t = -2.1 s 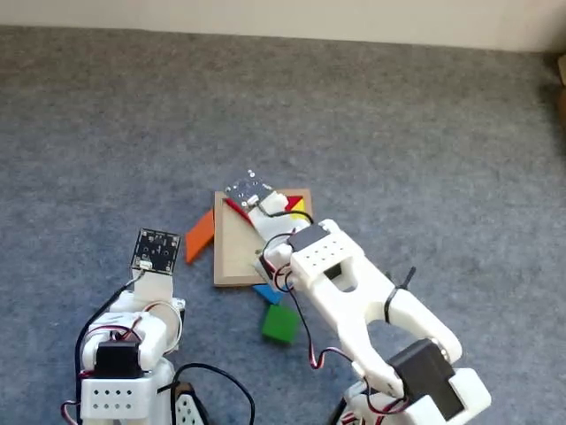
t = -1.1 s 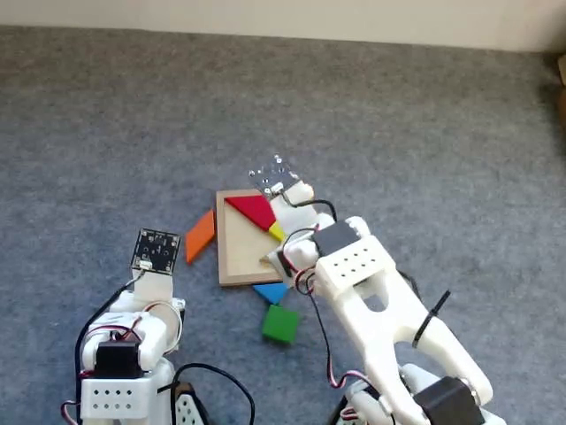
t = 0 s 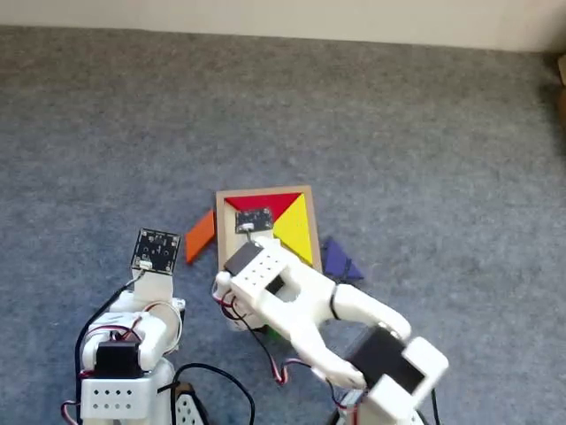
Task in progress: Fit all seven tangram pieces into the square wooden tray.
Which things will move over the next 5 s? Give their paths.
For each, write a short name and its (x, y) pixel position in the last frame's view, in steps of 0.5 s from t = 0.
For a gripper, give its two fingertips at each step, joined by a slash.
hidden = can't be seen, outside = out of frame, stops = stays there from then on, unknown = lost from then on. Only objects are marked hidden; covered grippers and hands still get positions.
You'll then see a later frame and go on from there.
green square: (280, 324) (282, 320) (287, 306) hidden hidden hidden hidden hidden (261, 251) hidden hidden
right gripper: (258, 324)/(293, 317) (264, 324)/(297, 315) (272, 313)/(302, 301) (259, 271)/(288, 256) (250, 258)/(279, 243) (248, 257)/(278, 242) (246, 256)/(278, 241) (244, 256)/(278, 240) (240, 256)/(277, 241) (233, 256)/(276, 244) (240, 254)/(285, 244)

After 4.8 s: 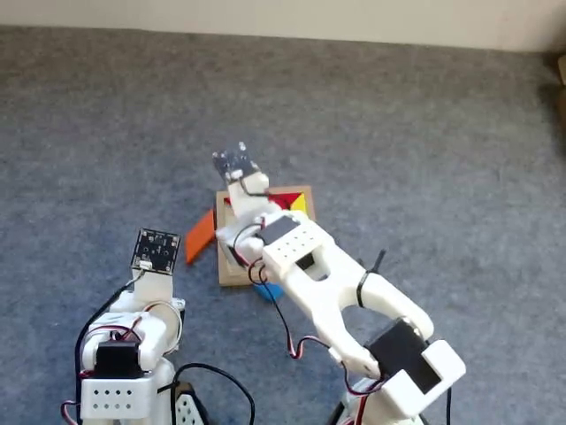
left gripper: (157, 312)/(149, 311) (157, 312)/(149, 311) (157, 312)/(149, 311) (157, 312)/(149, 311) (157, 312)/(149, 311) (157, 312)/(149, 311) (157, 312)/(149, 311) (158, 296)/(147, 294) (159, 280)/(144, 278) (159, 268)/(142, 263) (157, 264)/(139, 251)
right gripper: (229, 256)/(275, 245) (256, 251)/(300, 242) (282, 247)/(326, 239) (309, 243)/(351, 236) (320, 257)/(361, 252) (332, 272)/(372, 268) (343, 287)/(382, 283) (355, 282)/(383, 280) (366, 277)/(385, 277) (374, 274)/(386, 274) (375, 273)/(387, 274)

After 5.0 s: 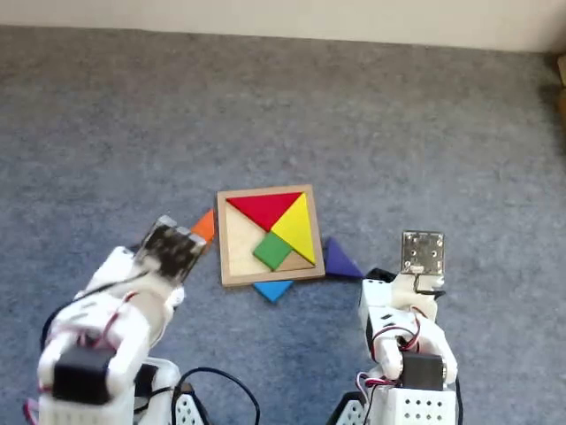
small blue triangle: (273, 290) (273, 290) (273, 290) hidden hidden hidden (263, 298) (260, 277) (258, 255) (256, 233) (256, 233)
left gripper: (157, 264)/(139, 251) (223, 282)/(203, 264) (266, 294)/(245, 274) (275, 298)/(254, 279) (276, 301)/(258, 284) (273, 305)/(257, 288) (269, 308)/(256, 291) (268, 283)/(251, 271) (268, 259)/(247, 250) (267, 234)/(243, 229) (240, 238)/(212, 228)

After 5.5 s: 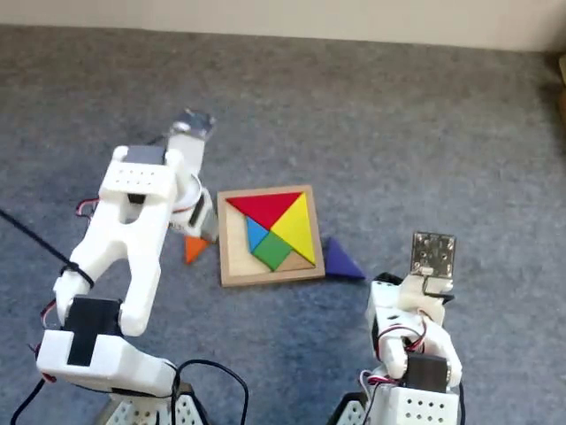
orange parallelogram: (200, 236) (200, 236) (200, 236) (201, 237) (195, 225) (226, 226) (245, 228) (239, 226) stops
left gripper: (212, 242)/(180, 228) (212, 254)/(184, 232) (213, 257)/(186, 234) (210, 245)/(191, 233) (205, 228)/(184, 221) (237, 224)/(214, 222) (256, 225)/(233, 226) (250, 222)/(228, 225) (252, 222)/(226, 225) (252, 225)/(220, 228) (237, 232)/(200, 230)

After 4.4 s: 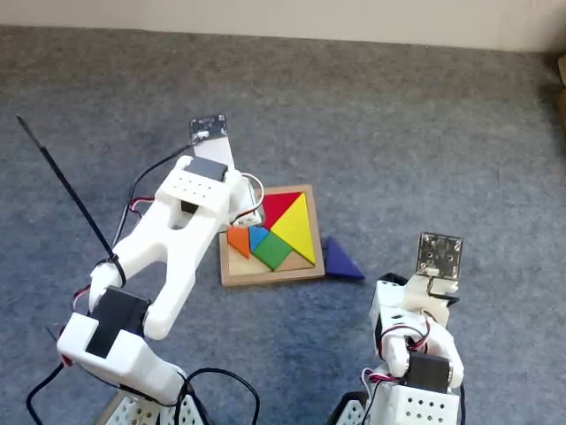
left gripper: (256, 222)/(225, 227) (236, 234)/(200, 232) (239, 223)/(202, 220) (240, 233)/(201, 229) (233, 226)/(187, 230) (189, 225)/(150, 233) (175, 237)/(131, 245) stops
right gripper: (387, 276)/(400, 279) (387, 276)/(400, 279) (387, 276)/(400, 279) (387, 276)/(400, 279) (387, 276)/(400, 279) (388, 276)/(400, 279) (390, 266)/(403, 268) (373, 253)/(395, 254) (325, 259)/(365, 254) (325, 265)/(361, 256) (325, 271)/(357, 257)

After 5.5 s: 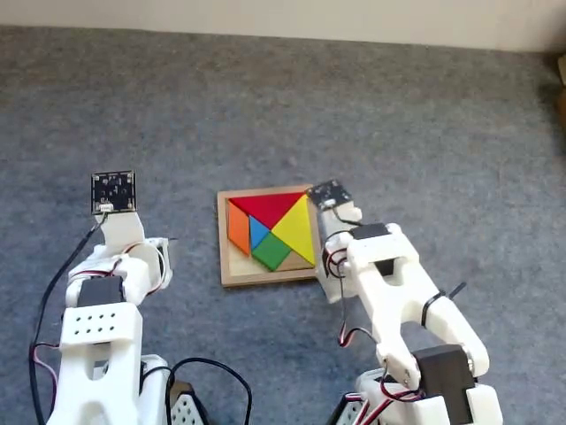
left gripper: (176, 240)/(133, 247) (172, 239)/(130, 248) (172, 239)/(129, 248) (172, 239)/(129, 248) (172, 239)/(129, 248) (172, 239)/(129, 248) (172, 239)/(129, 248) (167, 239)/(125, 249) stops
right gripper: (325, 277)/(353, 259) (326, 276)/(351, 258) (328, 274)/(350, 257) (330, 271)/(351, 254) (331, 267)/(351, 250) (331, 264)/(352, 246) (317, 265)/(337, 247) (269, 266)/(290, 248) (239, 272)/(260, 254) stops

